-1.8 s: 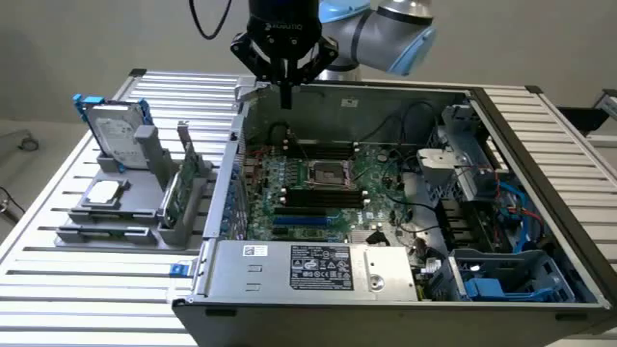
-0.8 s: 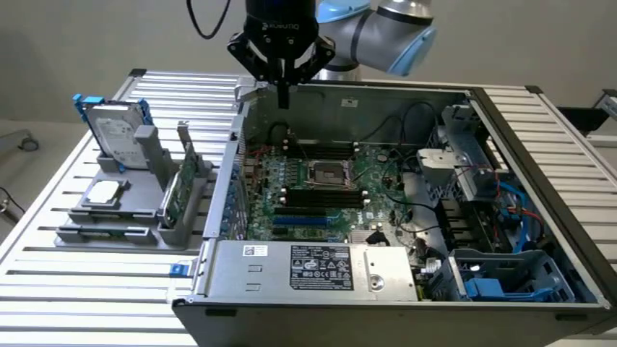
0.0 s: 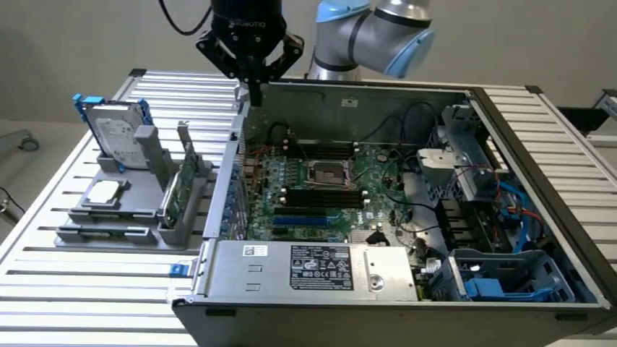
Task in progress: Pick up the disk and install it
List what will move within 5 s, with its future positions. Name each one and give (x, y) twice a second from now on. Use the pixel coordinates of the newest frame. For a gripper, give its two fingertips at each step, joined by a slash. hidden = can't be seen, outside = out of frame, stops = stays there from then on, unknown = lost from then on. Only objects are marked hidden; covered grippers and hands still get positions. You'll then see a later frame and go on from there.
gripper: (261, 108)/(260, 108) (244, 106)/(244, 106) (228, 105)/(228, 105) (213, 104)/(212, 104) (197, 103)/(197, 103) (183, 102)/(182, 102) (168, 101)/(168, 101) (154, 99)/(154, 99) (140, 98)/(140, 98) (127, 96)/(127, 96) (121, 95)/(121, 95)

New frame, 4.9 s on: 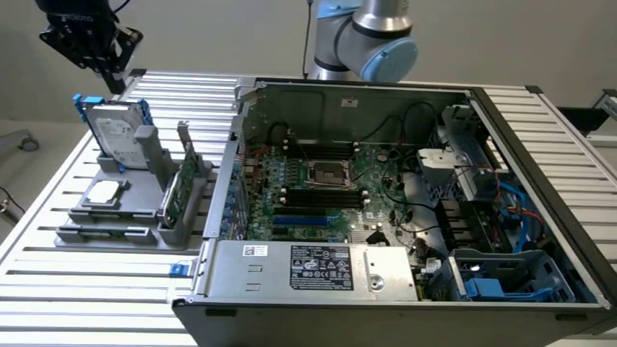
gripper: (122, 95)/(122, 95) (119, 92)/(118, 92) (114, 89)/(114, 89) (107, 86)/(107, 86) (99, 84)/(99, 84) stops

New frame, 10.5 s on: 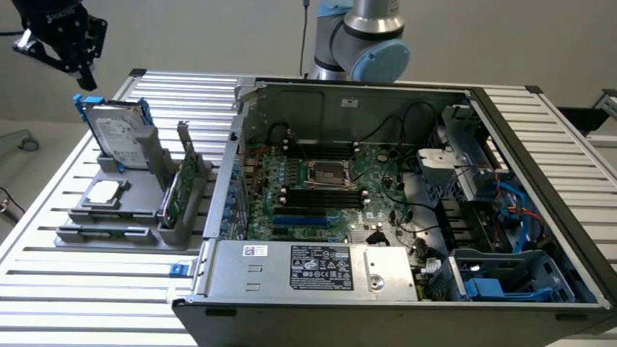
gripper: (92, 92)/(91, 92) (92, 92)/(92, 92) (93, 91)/(92, 91) (93, 91)/(93, 91) (94, 90)/(94, 91) (93, 90)/(93, 90) (94, 88)/(90, 92) (93, 86)/(83, 99) (94, 89)/(83, 104) (96, 93)/(86, 108) (98, 97)/(89, 112)

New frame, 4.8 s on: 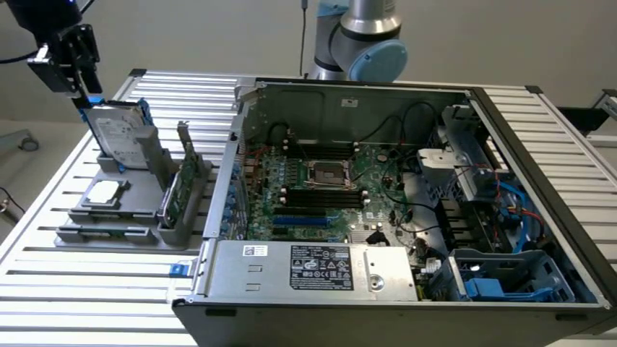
gripper: (97, 95)/(88, 111) (100, 100)/(90, 115) (102, 104)/(93, 119) (104, 108)/(95, 123) (106, 112)/(97, 127) (107, 113)/(97, 128) stops

